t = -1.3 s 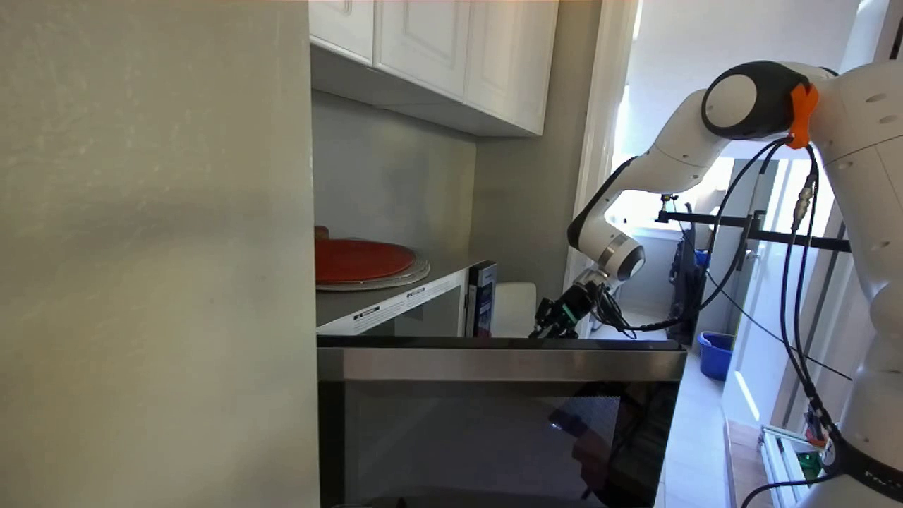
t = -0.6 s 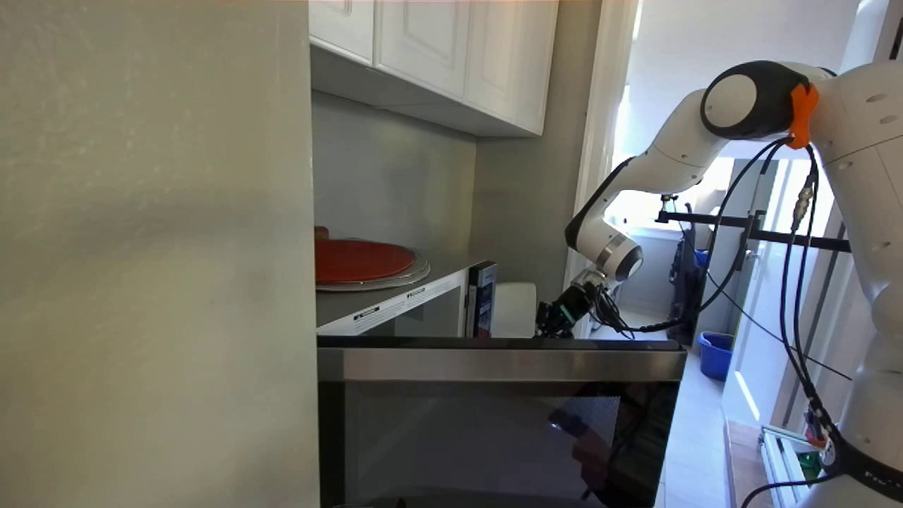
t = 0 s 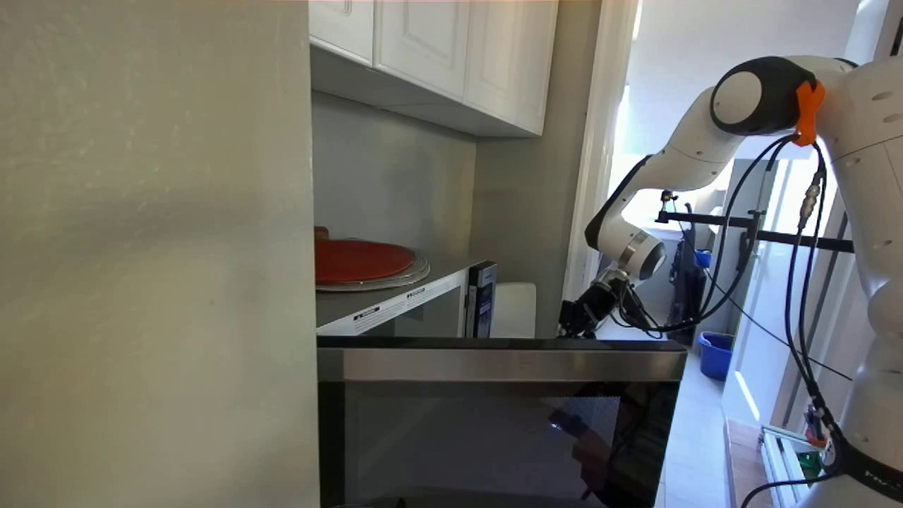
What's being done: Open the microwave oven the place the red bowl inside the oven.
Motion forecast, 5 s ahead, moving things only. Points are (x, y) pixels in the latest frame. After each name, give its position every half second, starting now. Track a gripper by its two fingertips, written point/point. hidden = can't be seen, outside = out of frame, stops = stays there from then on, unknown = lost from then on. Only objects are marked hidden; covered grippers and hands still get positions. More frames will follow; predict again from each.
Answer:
gripper: (559, 347)/(558, 347) (583, 335)/(583, 334) (567, 326)/(567, 325) (523, 320)/(522, 320) (513, 322)/(513, 321) (513, 322)/(513, 321) (513, 322)/(513, 321) (520, 326)/(520, 325) (532, 335)/(531, 334) (536, 345)/(536, 345) (543, 354)/(542, 354)

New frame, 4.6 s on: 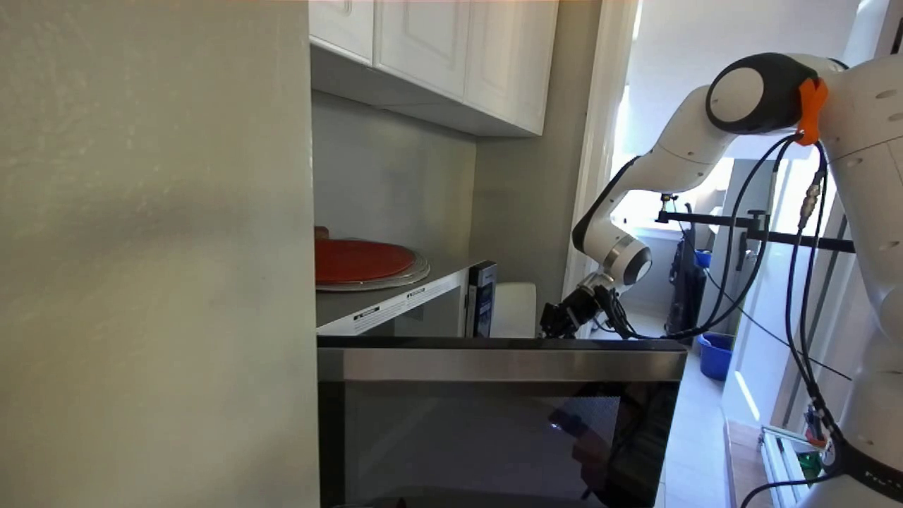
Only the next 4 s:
gripper: (537, 348)/(537, 348) (544, 354)/(543, 354) (551, 362)/(545, 354) (559, 366)/(543, 349) (561, 371)/(545, 354) (567, 367)/(549, 348) (564, 322)/(548, 307) (561, 310)/(546, 297) (561, 310)/(546, 297)

